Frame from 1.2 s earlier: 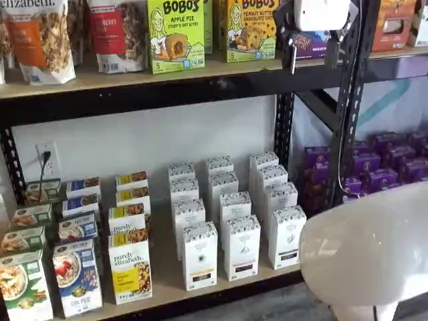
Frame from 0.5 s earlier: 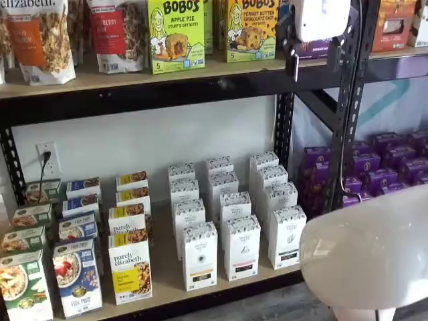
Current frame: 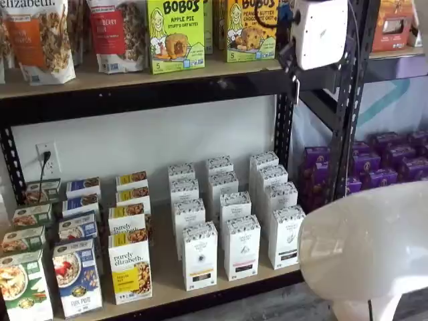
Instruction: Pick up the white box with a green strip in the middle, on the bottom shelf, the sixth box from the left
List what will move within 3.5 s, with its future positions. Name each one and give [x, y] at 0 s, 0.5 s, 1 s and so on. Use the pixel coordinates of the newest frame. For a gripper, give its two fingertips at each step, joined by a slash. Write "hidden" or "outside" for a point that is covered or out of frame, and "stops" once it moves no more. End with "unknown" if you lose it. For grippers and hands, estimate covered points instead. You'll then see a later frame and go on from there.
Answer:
robot gripper: [296, 104]/[333, 93] [296, 136]/[332, 126] [285, 170]/[320, 160] [274, 198]/[306, 190] [262, 219]/[292, 211] [262, 222]/[291, 216] [266, 222]/[294, 216] [269, 222]/[296, 216]

